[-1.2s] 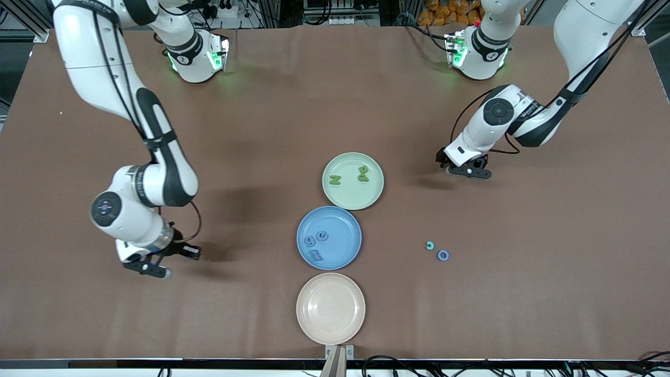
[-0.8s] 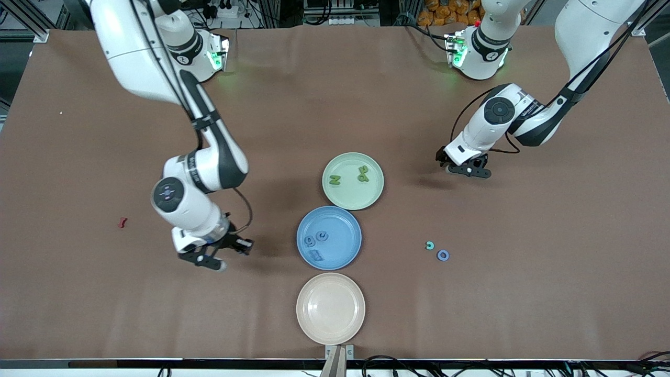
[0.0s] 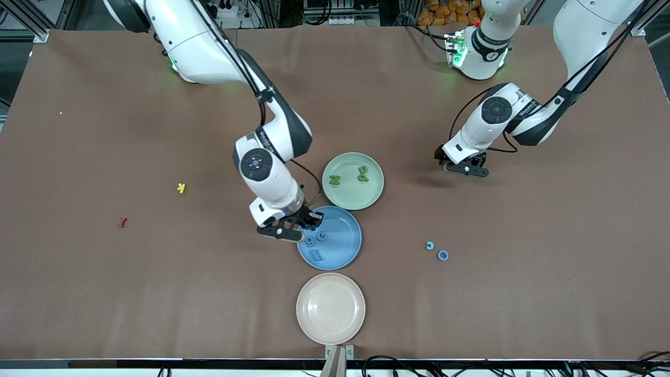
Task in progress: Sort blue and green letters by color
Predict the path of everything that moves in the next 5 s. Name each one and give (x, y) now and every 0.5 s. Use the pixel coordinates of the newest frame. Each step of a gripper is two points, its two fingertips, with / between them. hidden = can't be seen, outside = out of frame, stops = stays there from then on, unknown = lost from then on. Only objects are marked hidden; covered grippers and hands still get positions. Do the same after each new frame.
robot's left gripper: (441, 163)/(466, 167) (439, 162)/(464, 167) (443, 165)/(458, 167) (446, 166)/(455, 167) (443, 173)/(451, 174) (430, 177)/(438, 178) (407, 178)/(415, 178) (391, 178)/(399, 177) (374, 174)/(382, 172) (362, 167)/(371, 165) (350, 158)/(358, 157)
robot's right gripper: (306, 226)/(314, 227) (309, 223)/(327, 226) (271, 239)/(299, 241) (197, 259)/(226, 261) (136, 266)/(166, 267) (116, 261)/(148, 263) (110, 257)/(142, 259) (112, 257)/(144, 258) (98, 256)/(131, 258) (76, 244)/(113, 246) (52, 218)/(91, 221)

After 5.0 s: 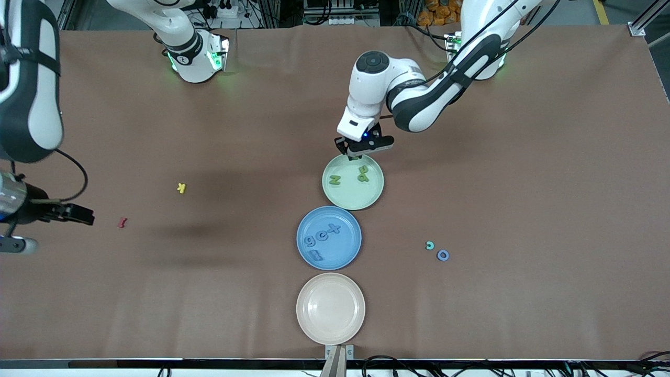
robot's left gripper: (350, 158)/(358, 157) (348, 168)/(356, 166) (348, 180)/(370, 172) (377, 208)/(403, 196) (418, 220)/(446, 210) (439, 212)/(470, 205) (465, 184)/(496, 182) (492, 171)/(525, 168) (529, 163)/(568, 160) (547, 126)/(591, 126) (559, 119)/(605, 119)
robot's right gripper: (52, 218)/(90, 221) (16, 187)/(59, 190) (6, 161)/(52, 163) outside/(44, 153) outside/(30, 153) outside/(30, 153) outside/(35, 155) (8, 152)/(50, 153) stops

